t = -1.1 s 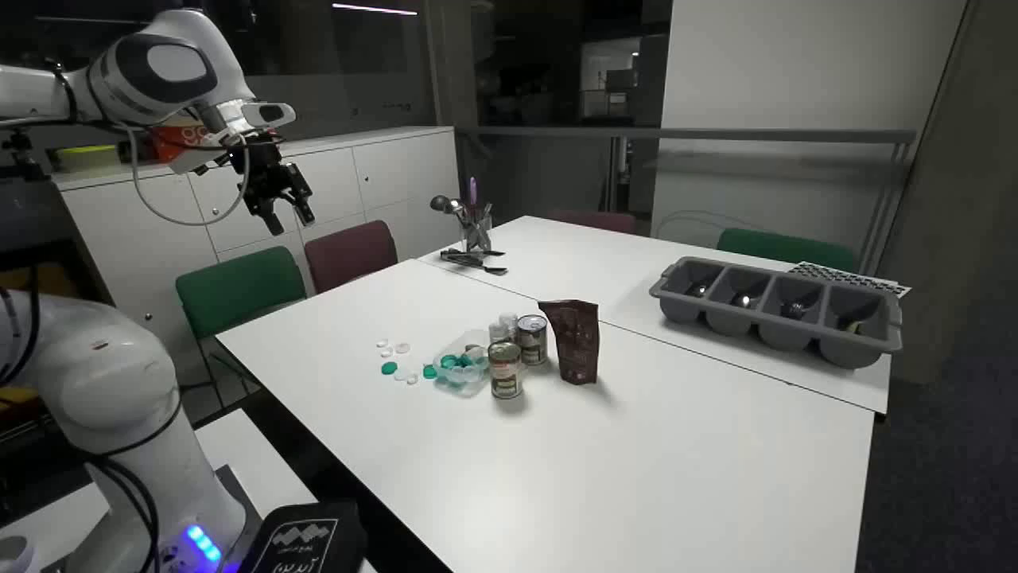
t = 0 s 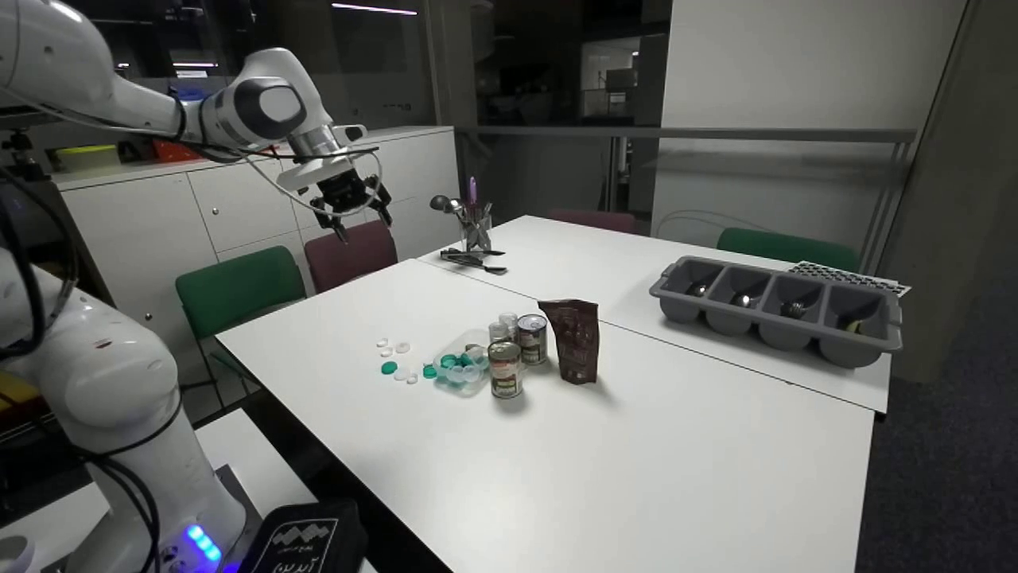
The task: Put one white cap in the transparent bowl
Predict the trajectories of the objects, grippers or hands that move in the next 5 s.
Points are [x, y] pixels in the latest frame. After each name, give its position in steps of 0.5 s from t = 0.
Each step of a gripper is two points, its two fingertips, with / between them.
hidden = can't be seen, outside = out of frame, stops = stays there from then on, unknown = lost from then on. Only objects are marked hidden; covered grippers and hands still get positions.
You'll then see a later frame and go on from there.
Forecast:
gripper: [389, 227]/[352, 241] [401, 233]/[364, 248] [395, 235]/[360, 251] [397, 232]/[367, 250] [403, 257]/[383, 275] [405, 277]/[388, 291] [404, 280]/[388, 295] [403, 290]/[389, 304] [407, 318]/[397, 332] [407, 333]/[399, 346] [406, 336]/[398, 349]

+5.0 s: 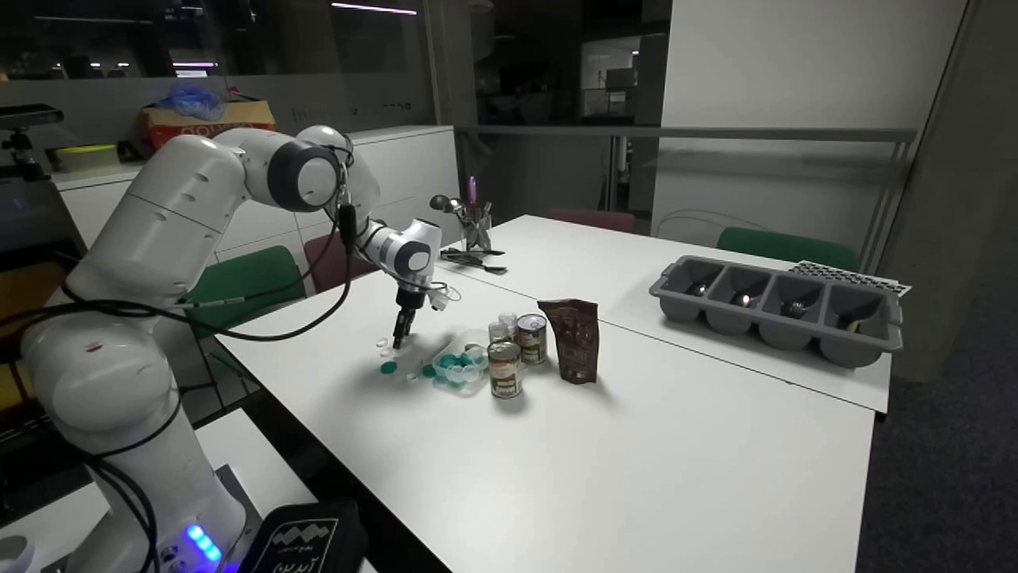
white bottle cap: [402, 347] [402, 347] [401, 347] [402, 346] [406, 341] [409, 319] [414, 302] hidden hidden [456, 369] [456, 370]
gripper: [406, 336]/[398, 349] [406, 337]/[398, 351] [403, 342]/[399, 349] [402, 342]/[399, 348] [410, 337]/[405, 344] [414, 313]/[406, 321] [431, 294]/[420, 301] [449, 309]/[436, 314] [462, 329]/[448, 332] [472, 330]/[444, 334] [451, 303]/[418, 314]

